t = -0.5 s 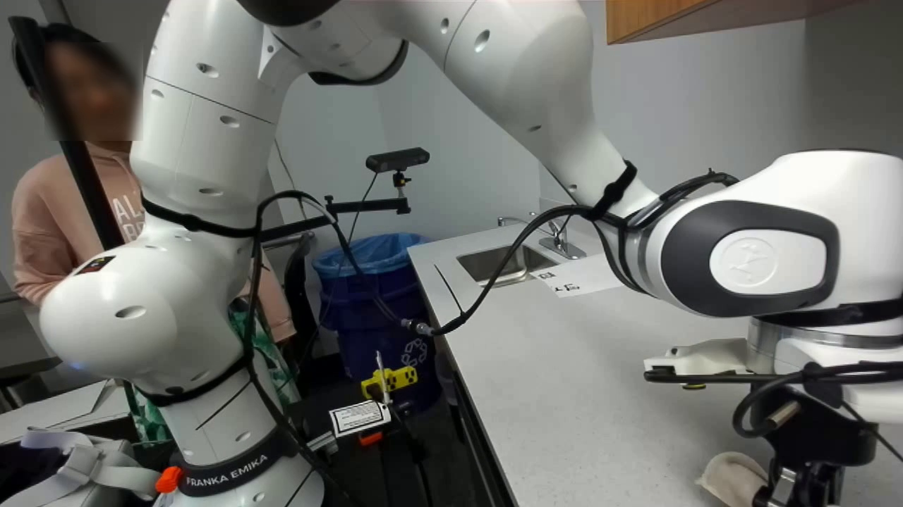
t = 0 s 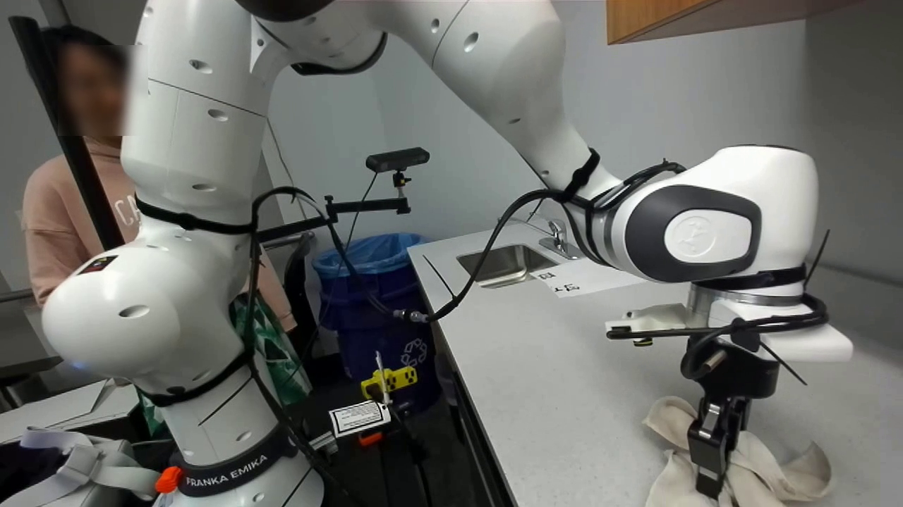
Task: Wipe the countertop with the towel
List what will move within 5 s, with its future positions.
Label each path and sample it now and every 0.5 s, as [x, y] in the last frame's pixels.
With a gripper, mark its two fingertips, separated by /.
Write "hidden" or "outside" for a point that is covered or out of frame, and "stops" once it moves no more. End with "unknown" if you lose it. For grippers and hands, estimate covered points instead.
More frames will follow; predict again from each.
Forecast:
beige towel: [734, 475] [749, 442] [765, 410] [812, 465] [783, 483] [736, 486] [710, 417] [732, 385] [755, 405] [759, 421] [759, 421]
gripper: [712, 498]/[716, 493] [681, 420]/[681, 415] [732, 399]/[731, 395] [799, 482]/[799, 476] outside outside [681, 409]/[682, 405] [702, 378]/[700, 374] [731, 402]/[720, 387] [753, 394]/[720, 362] [738, 389]/[707, 355]

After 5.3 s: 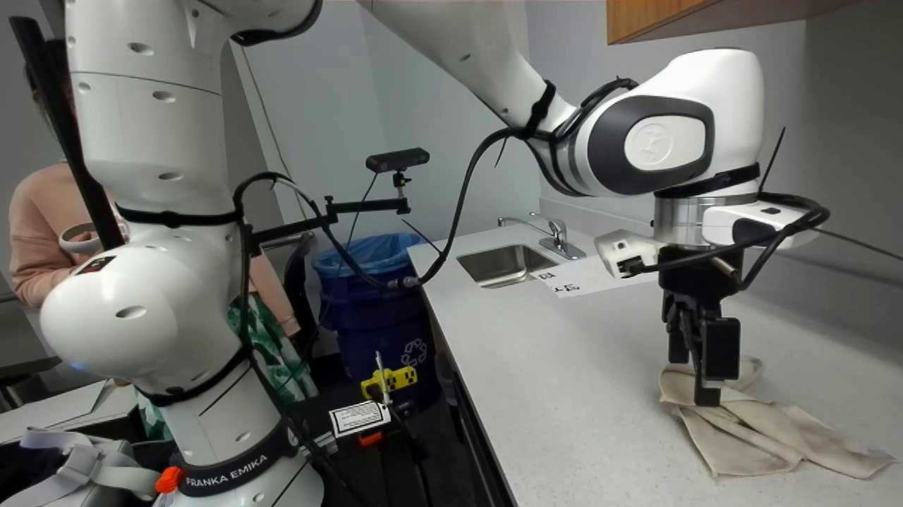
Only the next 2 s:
gripper: [708, 404]/[680, 365] [678, 380]/[646, 335] [678, 306]/[633, 270] [673, 291]/[627, 257] [673, 291]/[627, 257]

